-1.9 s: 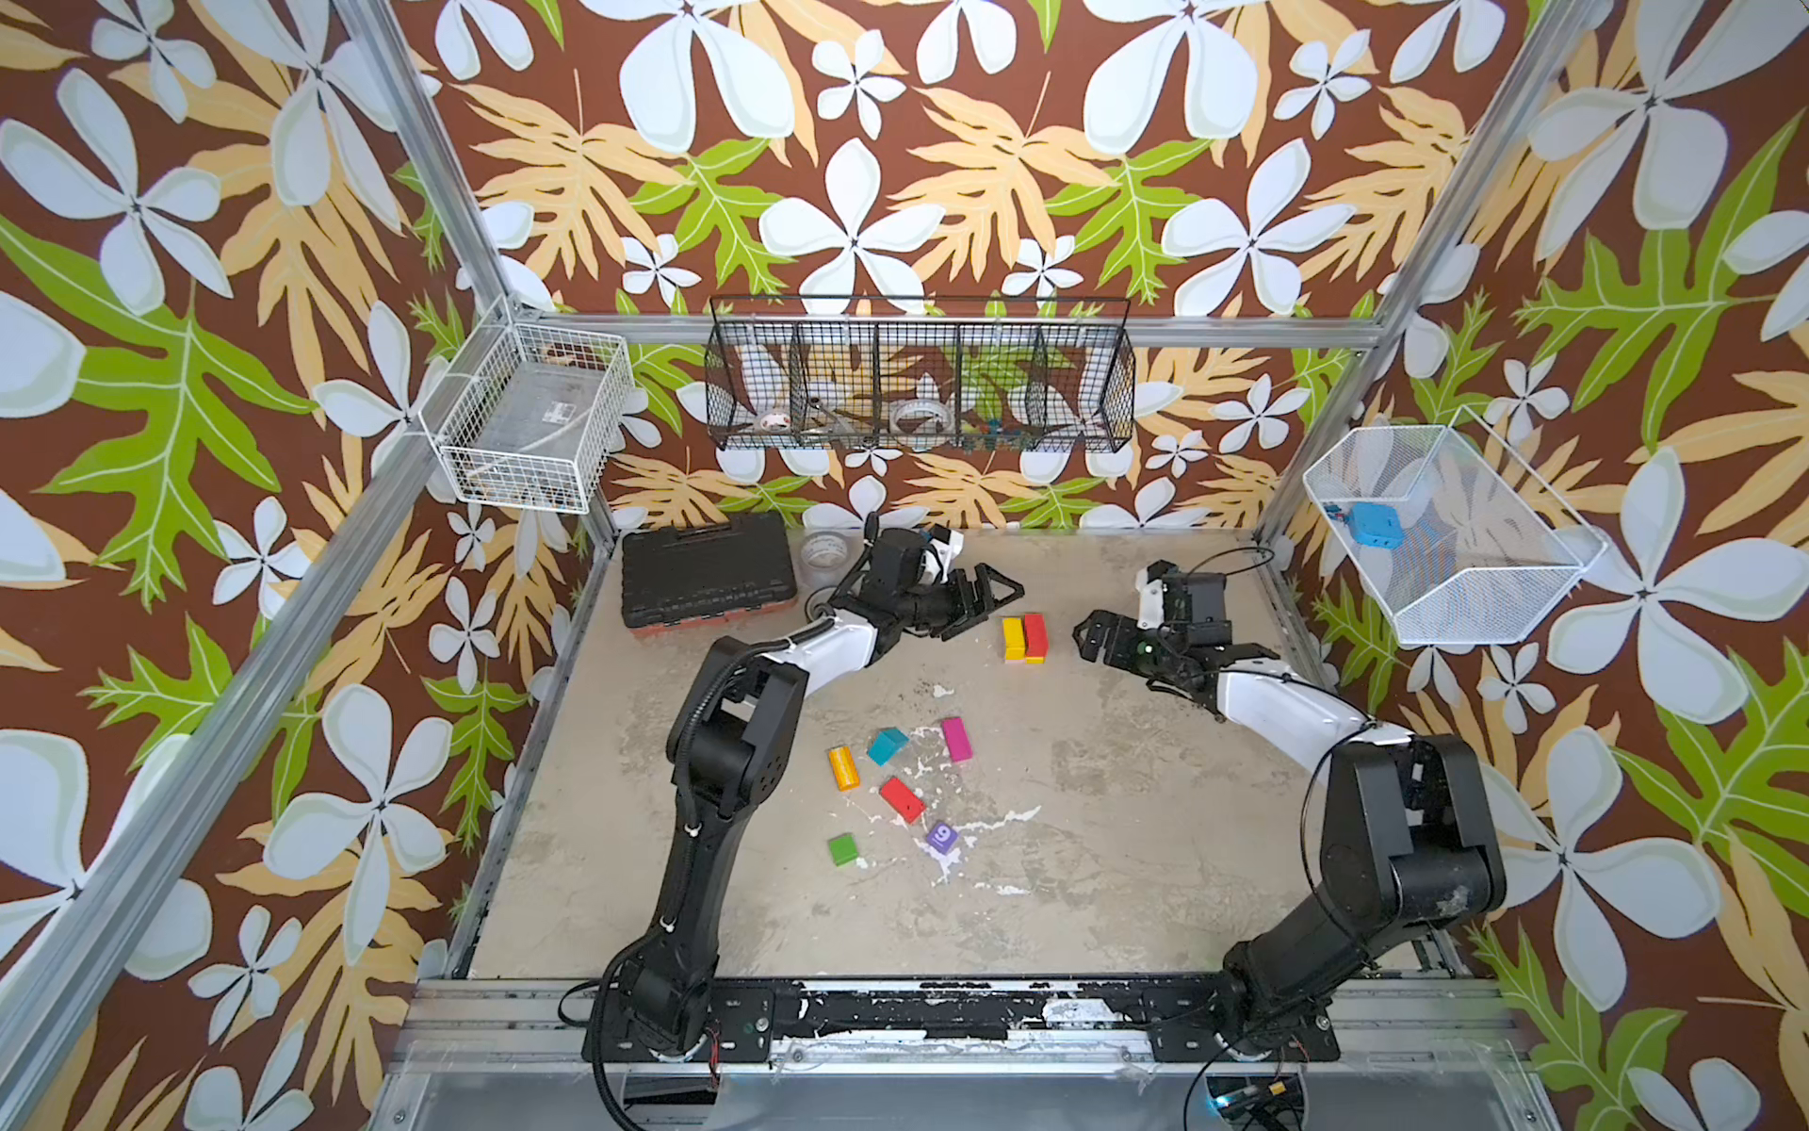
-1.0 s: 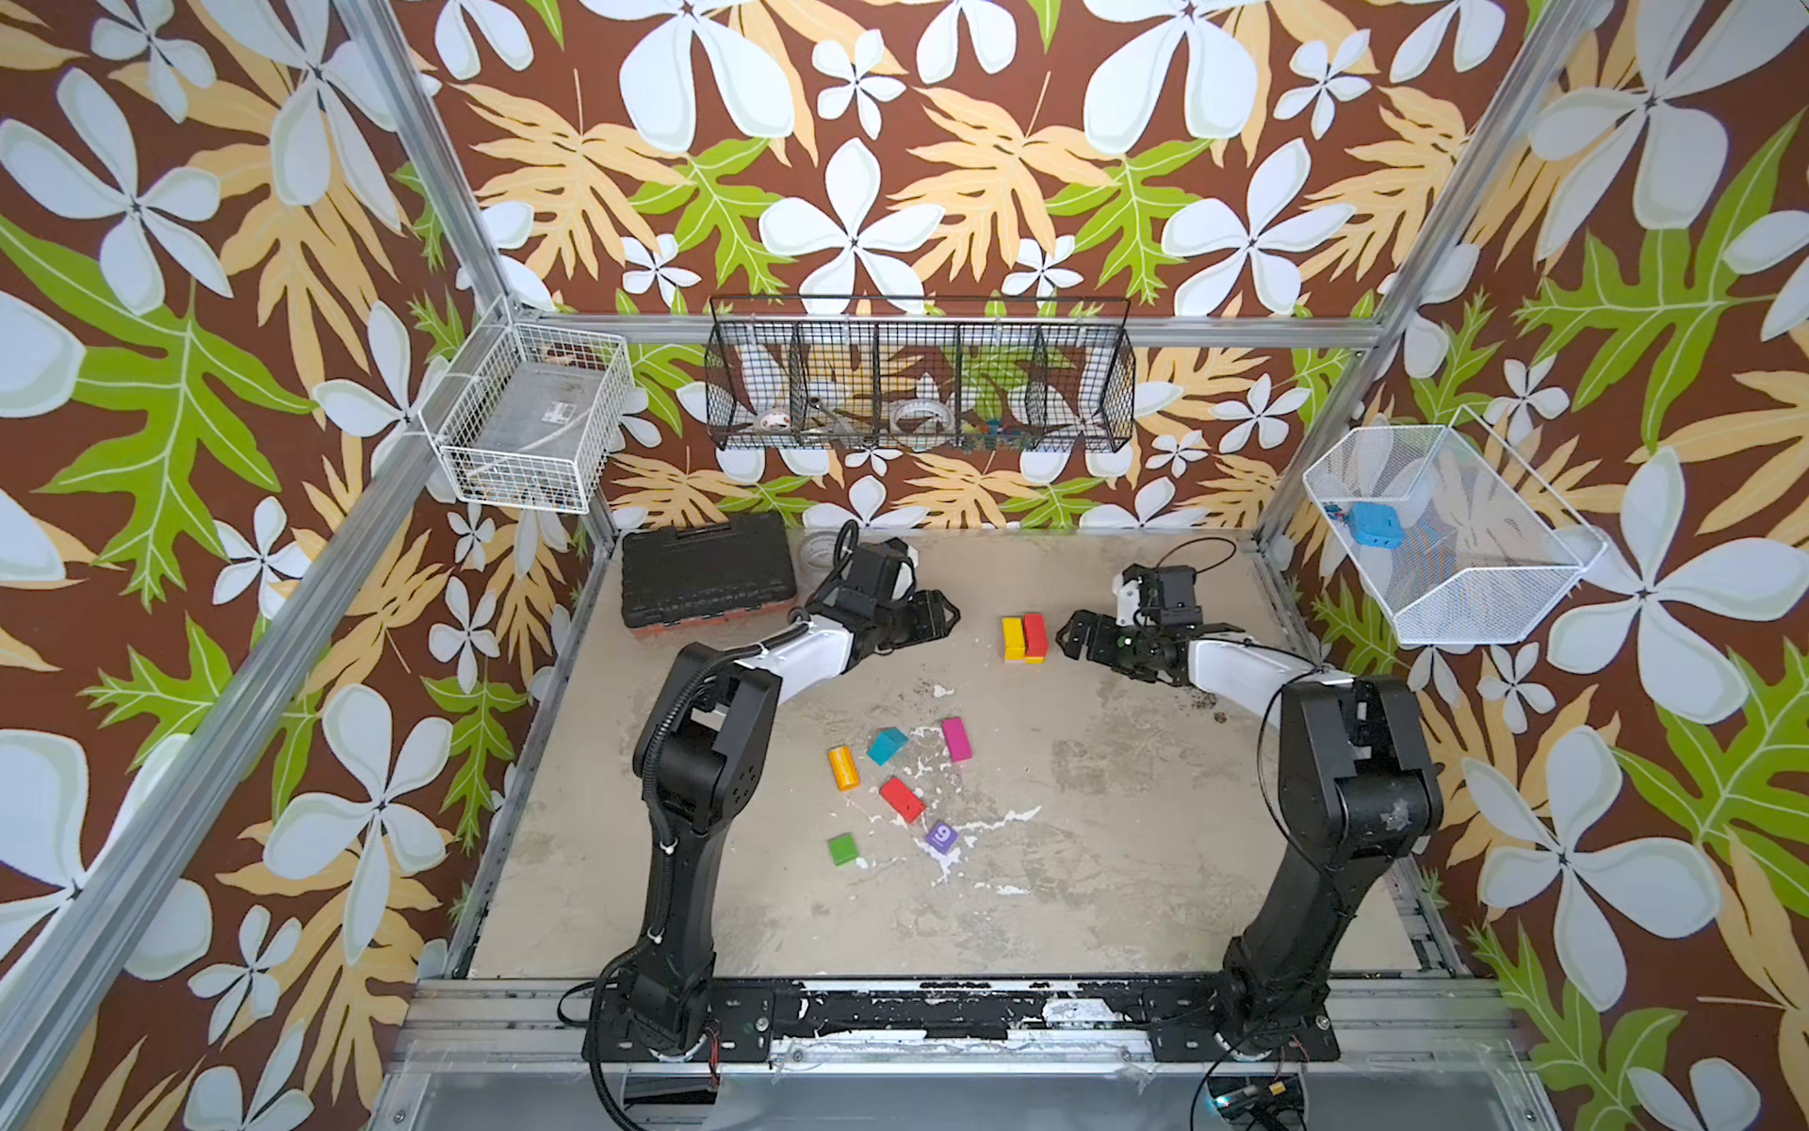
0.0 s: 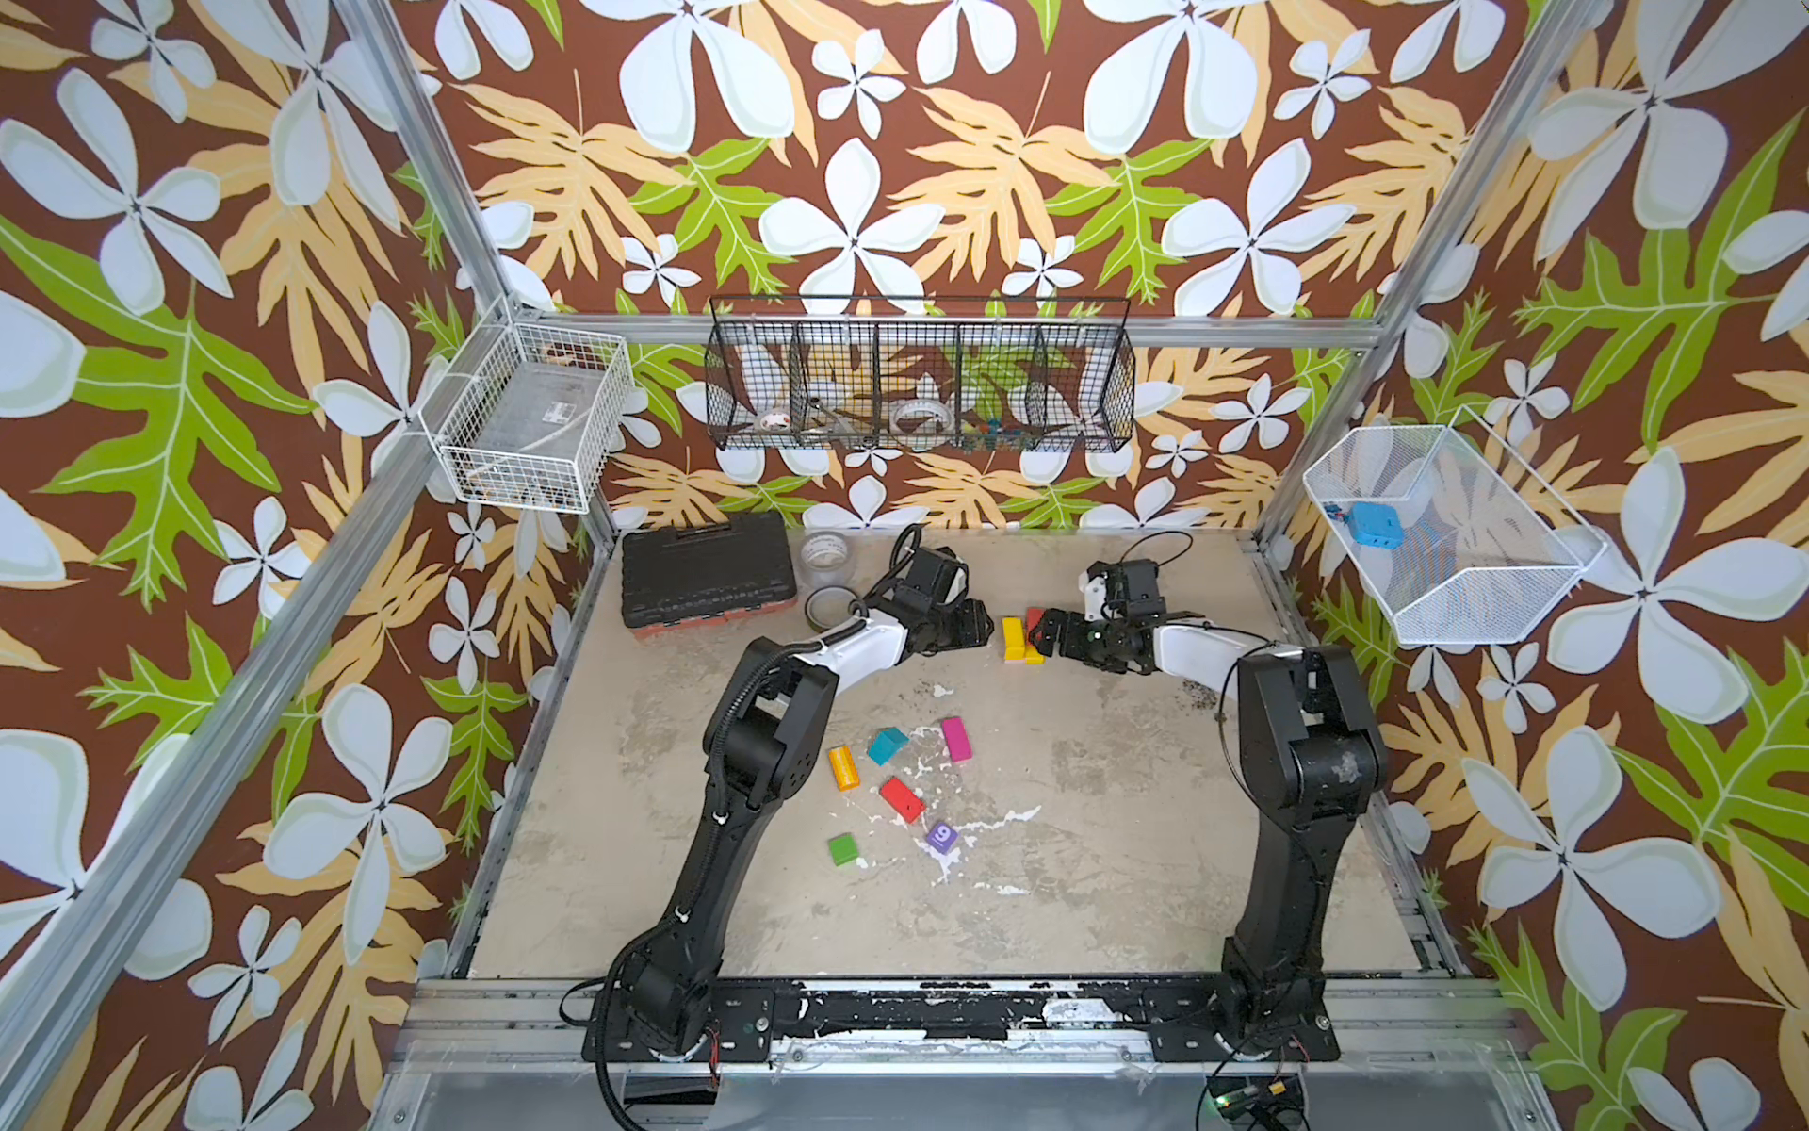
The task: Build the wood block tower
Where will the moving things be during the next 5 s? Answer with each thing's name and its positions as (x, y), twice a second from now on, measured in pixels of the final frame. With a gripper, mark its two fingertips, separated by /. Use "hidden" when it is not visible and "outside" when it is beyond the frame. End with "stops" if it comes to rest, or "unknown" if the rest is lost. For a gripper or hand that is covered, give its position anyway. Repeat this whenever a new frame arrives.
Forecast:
red rectangular block: (1035, 628) (1039, 628) (1043, 628) (1048, 629) (1062, 635) (1066, 636) (1083, 641) (1112, 667) (1136, 697) (1159, 717) (1156, 720)
robot's left gripper: (967, 630)/(995, 626) (969, 637)/(994, 634) (949, 624)/(976, 621) (956, 625)/(981, 622) (965, 631)/(989, 627) (969, 634)/(991, 630) (969, 636)/(991, 632) (954, 640)/(977, 636) (939, 648)/(963, 645) stops
robot's right gripper: (1031, 638)/(1082, 651) (1047, 623)/(1100, 639) (1029, 610)/(1073, 620) (1034, 621)/(1069, 628) (1040, 620)/(1071, 625) (1053, 626)/(1075, 630) (1077, 628)/(1081, 628) (1152, 690)/(1156, 690) (1147, 707)/(1151, 706) (1157, 710)/(1163, 708) (1125, 706)/(1155, 701)

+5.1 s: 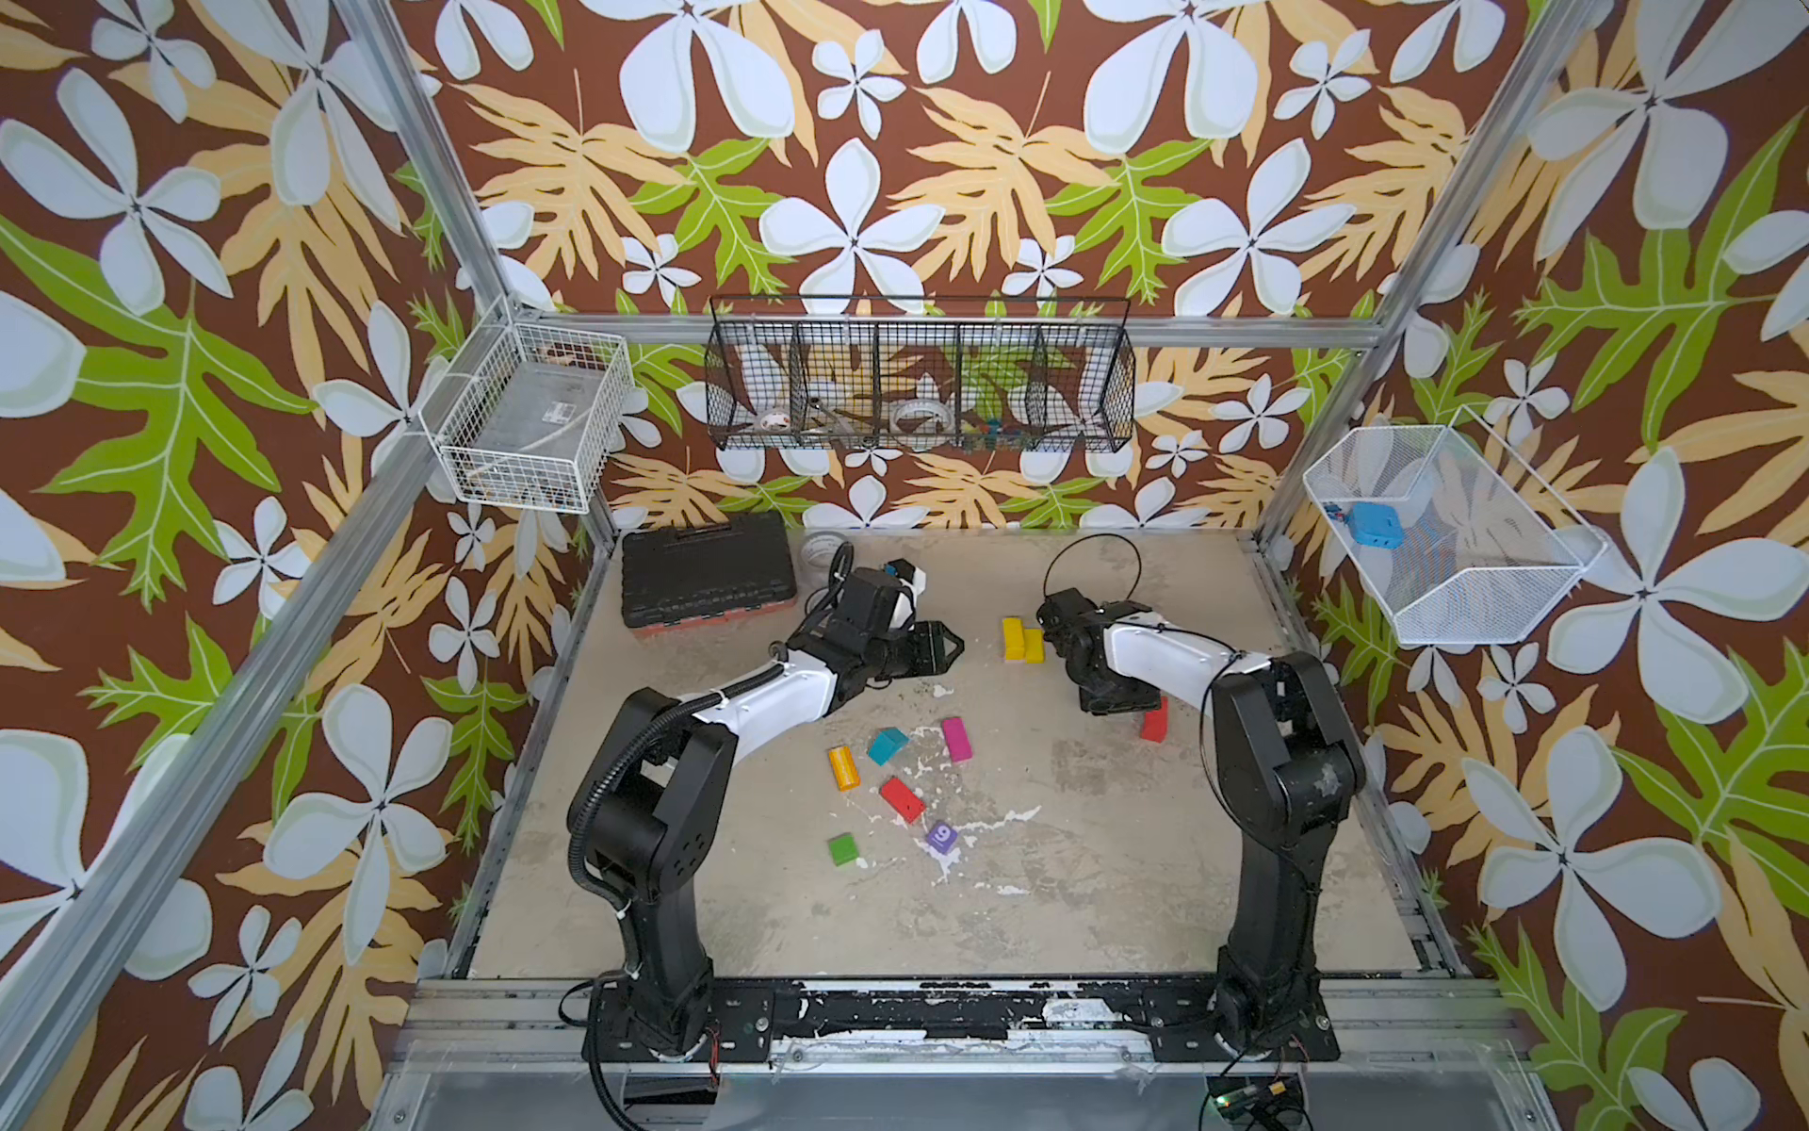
red rectangular block: (1153, 721) (1153, 721) (1153, 721) (1150, 718) (1116, 695) (1076, 669) (1039, 658) (1018, 651) (1010, 647) (1020, 638) (1044, 637)
robot's left gripper: (940, 649)/(964, 646) (937, 649)/(960, 646) (892, 638)/(918, 634) (893, 636)/(920, 632) (901, 642)/(925, 638) (891, 638)/(915, 632) (892, 638)/(916, 632) (900, 637)/(923, 630) (912, 644)/(934, 637) (928, 645)/(949, 638) (949, 637)/(968, 631)
robot's right gripper: (1123, 702)/(1156, 698) (1140, 699)/(1198, 715) (1121, 700)/(1171, 716) (1132, 704)/(1162, 713) (1139, 702)/(1156, 707) (1062, 657)/(1079, 659) (1024, 649)/(1040, 650) (1005, 643)/(1021, 644) (993, 638)/(1009, 639) (1002, 628)/(1018, 629) (1047, 635)/(1062, 637)

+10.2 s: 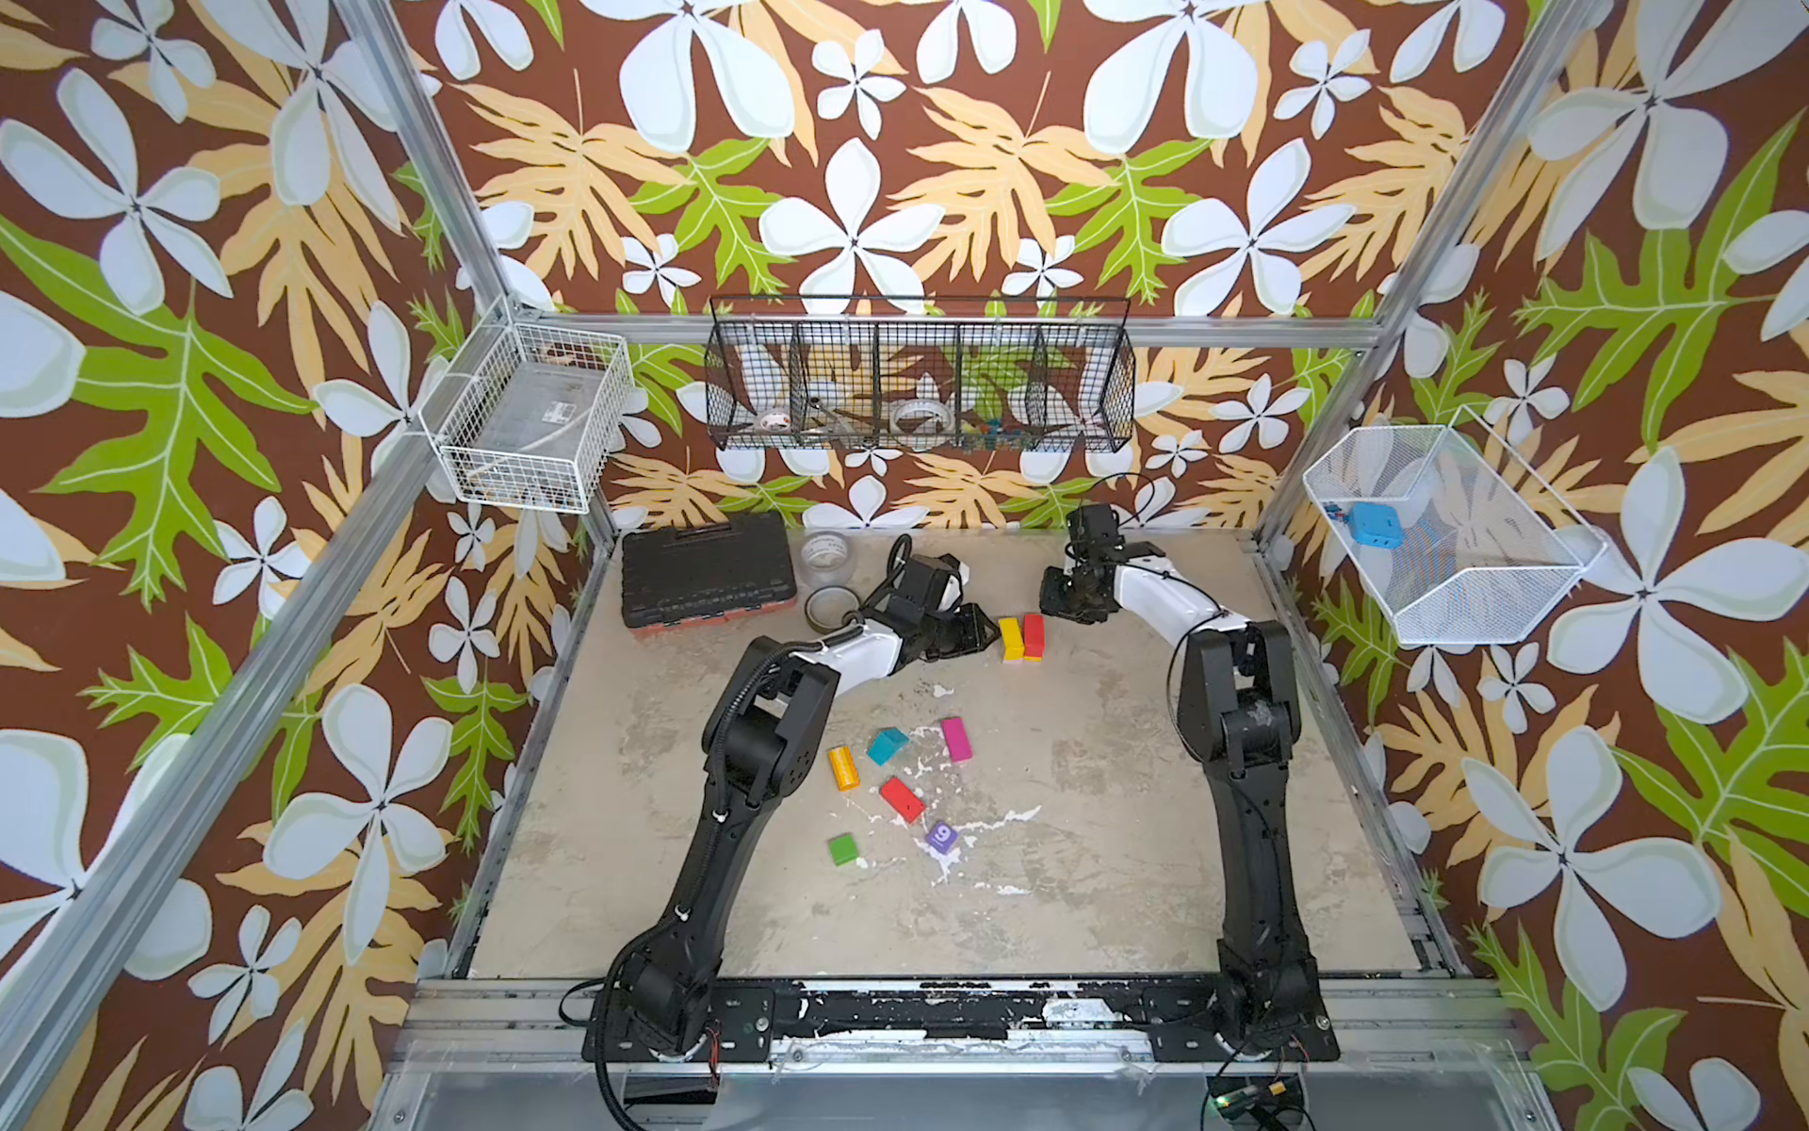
robot's left gripper: (989, 635)/(1002, 632) (990, 633)/(1003, 630) (993, 631)/(1007, 627) (976, 643)/(989, 640) (911, 638)/(930, 635) (914, 637)/(930, 635) (917, 639)/(933, 636) stops
robot's right gripper: (1041, 604)/(1061, 609) (1036, 612)/(1056, 617) (1057, 598)/(1086, 605) (1040, 649)/(1070, 655) (1046, 666)/(1083, 670) (1032, 667)/(1061, 669) (1027, 672)/(1053, 673) (1029, 670)/(1050, 671) (1027, 654)/(1045, 655) (1023, 635)/(1046, 635) (1021, 630)/(1046, 631)

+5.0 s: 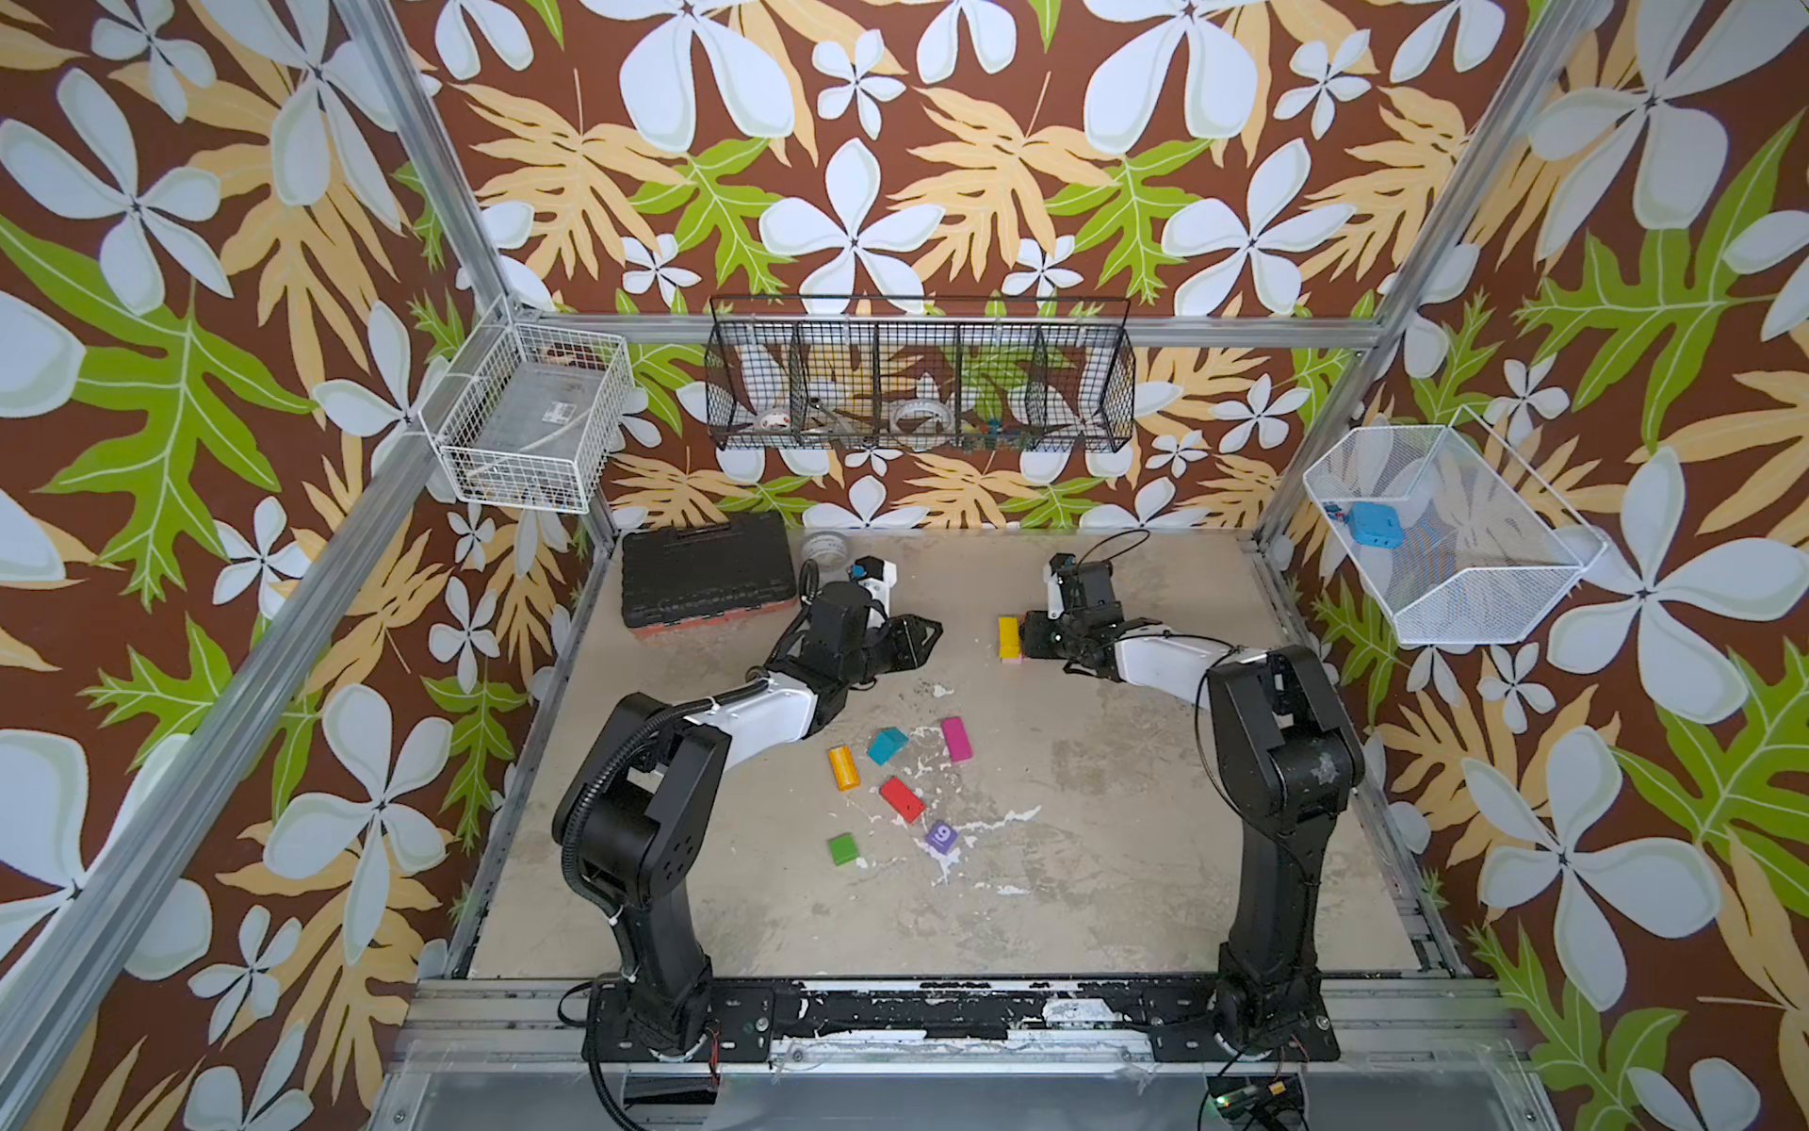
red rectangular block: (1032, 633) hidden hidden (1043, 616) (1063, 625) (1080, 637) stops
robot's right gripper: (1021, 630)/(1046, 631) (1026, 630)/(1044, 630) (1033, 603)/(1045, 604) (1033, 607)/(1045, 608) (1032, 611)/(1044, 611) (1071, 635)/(1087, 637) (1067, 593)/(1098, 598) (1030, 597)/(1051, 599) (1030, 616)/(1047, 618) (1035, 605)/(1054, 608) (1050, 643)/(1063, 645)

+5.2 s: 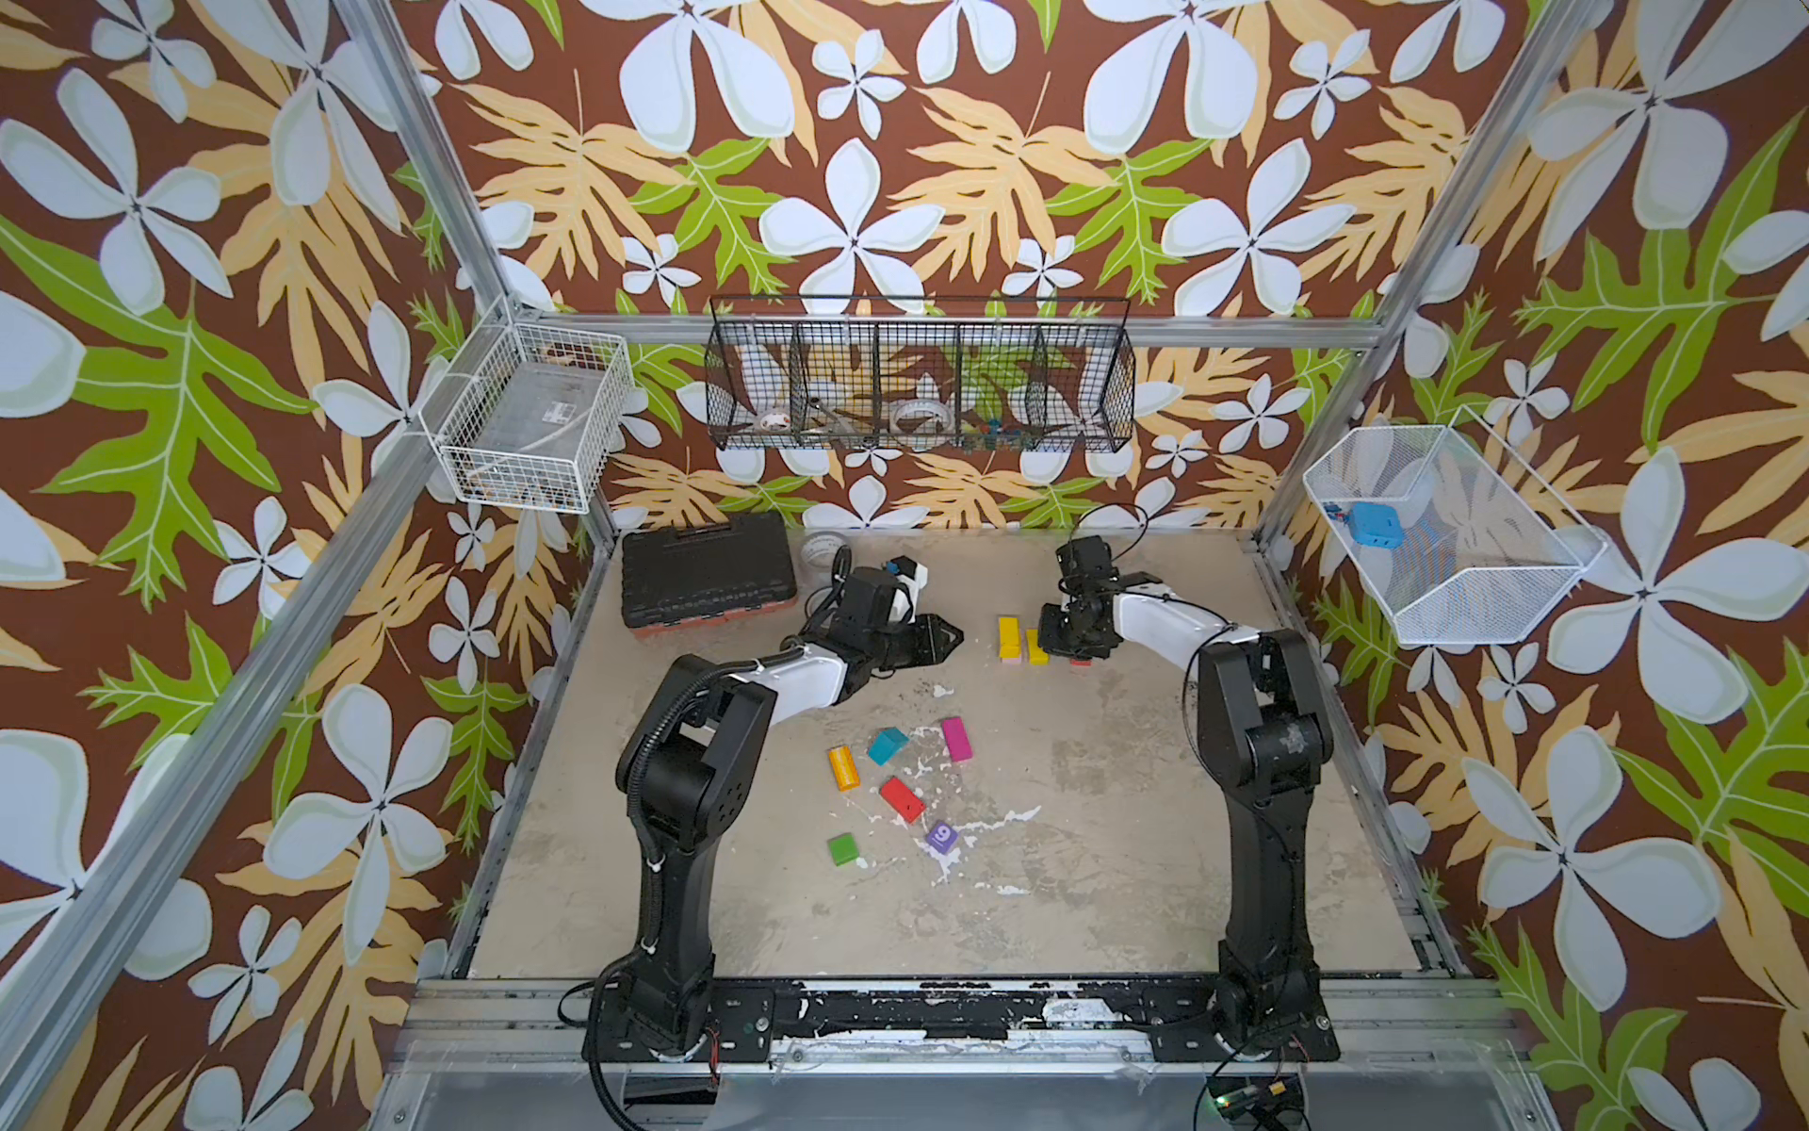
red rectangular block: (1080, 642) (1080, 642) (1080, 642) (1080, 642) (1080, 642) (1080, 642) (1080, 642) (1074, 640) (1045, 633) (1031, 631) (1029, 633)
robot's left gripper: (951, 638)/(964, 636) (952, 637)/(965, 635) (954, 637)/(967, 635) (930, 627)/(943, 625) stops
robot's right gripper: (1048, 644)/(1061, 647) (1043, 643)/(1055, 646) (1038, 637)/(1052, 640) (1089, 632)/(1126, 641) (1087, 646)/(1123, 656) (1066, 625)/(1104, 633) (1063, 638)/(1091, 643) (1072, 636)/(1083, 638) (1031, 618)/(1045, 620) (1021, 623)/(1034, 625) (1020, 627)/(1033, 629)

